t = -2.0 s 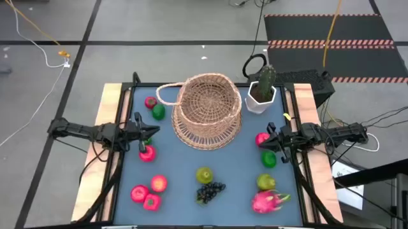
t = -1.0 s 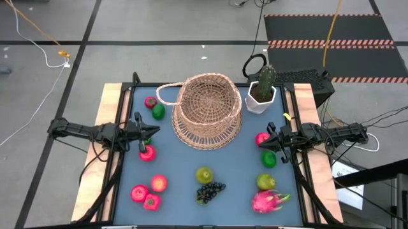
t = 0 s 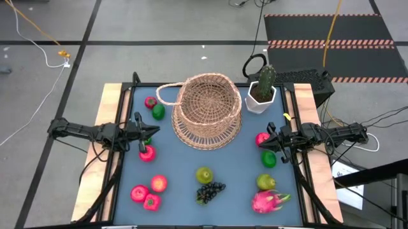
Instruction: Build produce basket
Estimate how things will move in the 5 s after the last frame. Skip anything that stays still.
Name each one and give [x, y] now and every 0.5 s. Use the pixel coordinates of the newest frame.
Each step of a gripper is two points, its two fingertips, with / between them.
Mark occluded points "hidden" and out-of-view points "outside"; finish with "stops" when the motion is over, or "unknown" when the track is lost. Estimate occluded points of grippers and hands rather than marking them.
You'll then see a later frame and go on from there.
robot's left gripper: [160, 127]/[160, 129] [160, 127]/[160, 129] [160, 127]/[160, 129] [160, 127]/[160, 129] [160, 127]/[160, 129] [160, 128]/[161, 130] [157, 124]/[158, 125] [163, 126]/[163, 128] [155, 108]/[162, 112] stops
robot's right gripper: [259, 146]/[259, 146] [259, 146]/[259, 146] [257, 141]/[257, 141] [259, 139]/[259, 139] [257, 135]/[257, 135] [259, 120]/[260, 115] [256, 119]/[258, 113] [254, 116]/[257, 109] [252, 112]/[258, 106] stops

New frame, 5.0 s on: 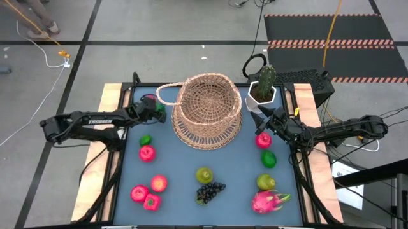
dark green avocado: [158, 111] [157, 111] hidden [173, 76] [208, 99] [208, 113] [211, 118] [209, 118] [210, 119] stops
robot's left gripper: [154, 108]/[164, 111] [155, 109]/[163, 112] [136, 78]/[148, 81] [181, 70]/[187, 80] [206, 94]/[211, 104] [204, 92]/[211, 106] [183, 75]/[191, 86] [154, 69]/[165, 77] [149, 79]/[161, 85] [156, 76]/[166, 82] [139, 70]/[151, 72]

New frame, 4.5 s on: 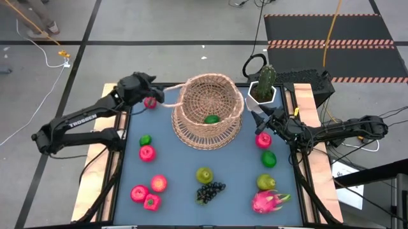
small dark red fruit: [150, 102] [150, 102] [150, 102] [152, 94] [156, 81] [159, 67] [205, 92] [208, 98] [206, 111] stops
robot's left gripper: [156, 76]/[166, 82] [139, 70]/[151, 72] [143, 90]/[155, 90] [143, 99]/[157, 98] [148, 101]/[158, 101] [153, 58]/[162, 64] [207, 87]/[212, 98] [211, 95]/[216, 106] [195, 86]/[203, 99] [168, 115]/[175, 125] [148, 131]/[158, 138]

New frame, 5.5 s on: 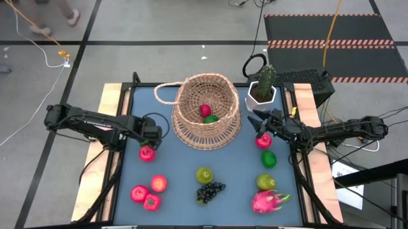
small green lime: [145, 140] hidden hidden [193, 103] [201, 99] [215, 105] [223, 110] stops
robot's left gripper: [143, 134]/[154, 141] [141, 138]/[149, 142] [148, 125]/[155, 129] [184, 102]/[188, 110] [203, 96]/[209, 102] [202, 91]/[210, 101] [193, 103]/[197, 118] [160, 138]/[166, 152] [139, 146]/[148, 158] [141, 149]/[149, 161] [147, 149]/[154, 160]

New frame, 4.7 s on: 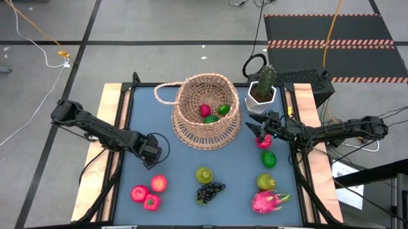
red apple: hidden hidden hidden [171, 139] [175, 133] [175, 129] [167, 132] [159, 126] [183, 103] [203, 101] [197, 112]
robot's left gripper: [143, 149]/[151, 160] [145, 149]/[153, 160] [152, 141]/[158, 154] [165, 133]/[170, 145] [169, 127]/[175, 139] [177, 122]/[184, 133] [170, 128]/[176, 137] [162, 116]/[169, 125] [185, 91]/[191, 106] [207, 88]/[215, 102] [203, 94]/[211, 110]

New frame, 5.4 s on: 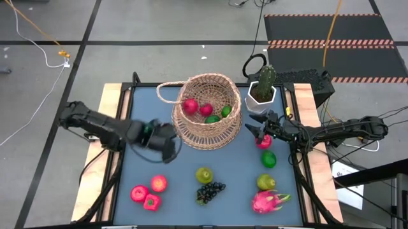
small dark red fruit: [206, 110] [206, 111] [207, 111] [207, 111] [207, 111] [207, 111] [207, 113] [208, 116] [204, 120] stops
red apple: [190, 106] [191, 108] [192, 110] [193, 111] [193, 111] [193, 111] [192, 113] [191, 115] stops
red-orange peach: [159, 183] [159, 183] [159, 182] [164, 174] [185, 134] [195, 90] [197, 90] [198, 101] [196, 106] stops
robot's left gripper: [169, 134]/[176, 148] [160, 170]/[168, 182] [157, 177]/[166, 189] [160, 173]/[167, 183] [185, 134]/[190, 148] [196, 77]/[206, 88] [198, 82]/[209, 93] [189, 90]/[199, 106] [168, 117]/[179, 131] [167, 127]/[178, 141] [173, 138]/[182, 152]
robot's right gripper: [245, 123]/[249, 115] [245, 123]/[249, 116] [245, 128]/[246, 121] [246, 132]/[246, 124] [245, 132]/[246, 122] [245, 133]/[246, 122] [245, 129]/[247, 119] [245, 129]/[247, 119] [246, 127]/[248, 118] [246, 126]/[248, 118] [243, 144]/[244, 135]

